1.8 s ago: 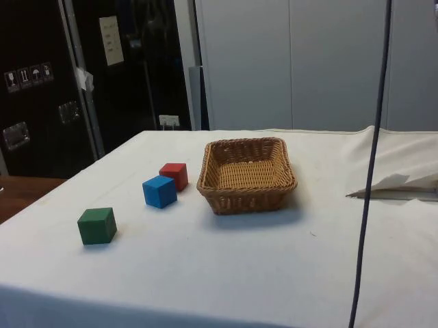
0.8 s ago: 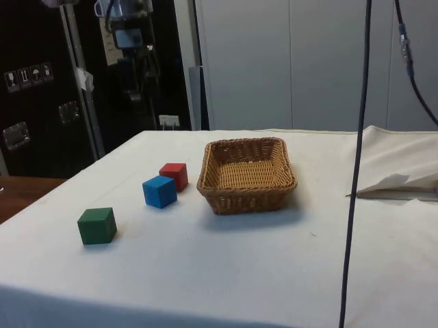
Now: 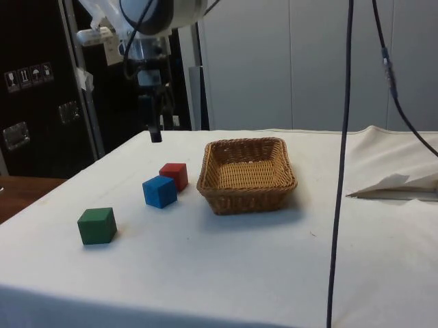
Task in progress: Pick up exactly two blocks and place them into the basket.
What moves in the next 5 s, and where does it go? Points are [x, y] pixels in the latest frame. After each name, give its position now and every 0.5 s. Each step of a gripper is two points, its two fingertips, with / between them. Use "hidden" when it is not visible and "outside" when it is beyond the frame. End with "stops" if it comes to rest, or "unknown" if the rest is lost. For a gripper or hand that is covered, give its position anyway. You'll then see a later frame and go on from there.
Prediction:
red cube: [174, 177] [174, 177] [174, 177] [174, 177] [174, 177] [174, 177] [176, 172] [177, 158] [185, 139] [200, 127] [217, 134]
black robot gripper: [157, 141]/[169, 128] [160, 154]/[172, 140] [164, 166]/[177, 150] [166, 172]/[178, 155] [167, 177]/[179, 159] [167, 182]/[180, 164] [171, 178]/[179, 166] [172, 162]/[181, 152] [181, 142]/[189, 133] [196, 130]/[204, 122] [213, 138]/[220, 129]

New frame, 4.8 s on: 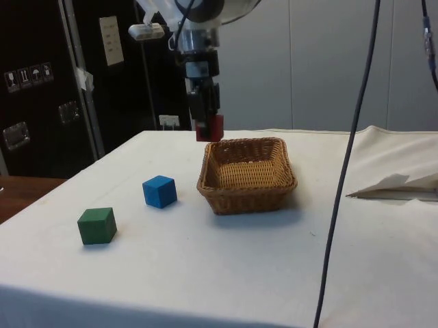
red cube: [209, 128] [228, 144] [233, 162] [231, 166] stops
black robot gripper: [205, 131]/[213, 123] [225, 148]/[231, 138] [229, 161]/[237, 149] [224, 156]/[234, 143] [213, 142]/[225, 130] [193, 135]/[207, 123] [168, 137]/[185, 124] [153, 154]/[171, 139] [155, 166]/[176, 152] [143, 177]/[167, 162] [141, 189]/[165, 172]

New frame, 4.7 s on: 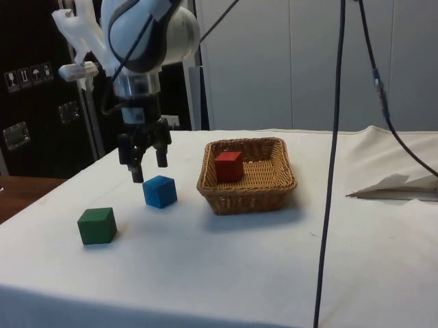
blue cube: [159, 191] [159, 191] [159, 192] [157, 193] [165, 175] [173, 152] [182, 133] [200, 133] [221, 148] [233, 163] [246, 177]
black robot gripper: [138, 182]/[163, 166] [143, 193]/[166, 176] [148, 199]/[166, 183] [152, 201]/[164, 187] [159, 182]/[171, 169] [168, 158]/[179, 146] [177, 137]/[188, 127] [196, 138]/[205, 128] [217, 154]/[224, 142] [230, 168]/[236, 154] [243, 182]/[248, 167]

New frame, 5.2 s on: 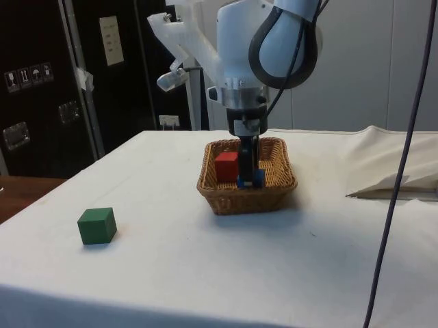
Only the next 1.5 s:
black robot gripper: [248, 188]/[253, 172] [231, 171]/[239, 156] [215, 154]/[224, 140] [202, 141]/[212, 128]

